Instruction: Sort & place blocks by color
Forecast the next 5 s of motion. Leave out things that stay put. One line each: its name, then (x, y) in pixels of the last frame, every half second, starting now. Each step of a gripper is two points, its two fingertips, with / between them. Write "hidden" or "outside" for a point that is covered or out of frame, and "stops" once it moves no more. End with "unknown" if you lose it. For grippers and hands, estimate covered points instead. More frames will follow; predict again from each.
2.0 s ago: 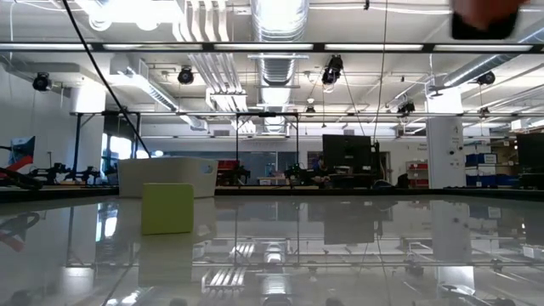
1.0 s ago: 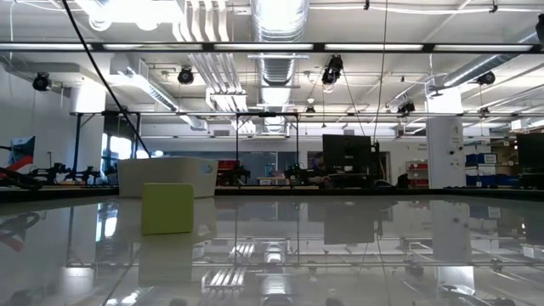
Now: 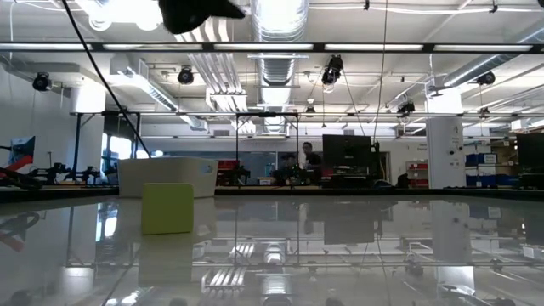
green block: (167, 208) (167, 208) (167, 208) (167, 208) (160, 208) (179, 166) hidden hidden hidden hidden hidden
robot's left gripper: (245, 8)/outside (185, 67)/(149, 36) (188, 152)/(125, 148) (192, 182)/(132, 183) (169, 198)/(135, 198) (186, 174)/(157, 174) (189, 58)/(175, 43) outside outside outside outside
robot's right gripper: outside outside outside outside outside outside outside outside/(397, 8) stops

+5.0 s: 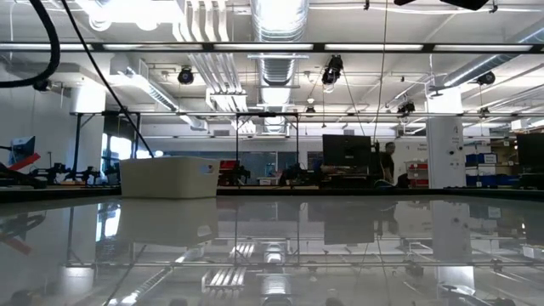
robot's left gripper: outside outside outside outside outside (134, 12)/(134, 12) (115, 36)/(115, 36) (110, 55)/(110, 55) (116, 84)/(116, 84) (117, 111)/(117, 111) (115, 127)/(115, 127)
robot's right gripper: outside/(393, 9) outside/(392, 8) outside/(392, 6) outside outside outside (360, 2)/(359, 15) (398, 27)/(398, 37) (417, 58)/(417, 67) (413, 88)/(415, 101) (413, 88)/(415, 102)

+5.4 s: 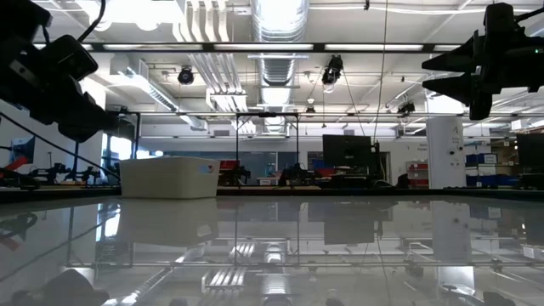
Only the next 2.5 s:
robot's left gripper: (113, 136)/(113, 136) (111, 145)/(111, 145) stops

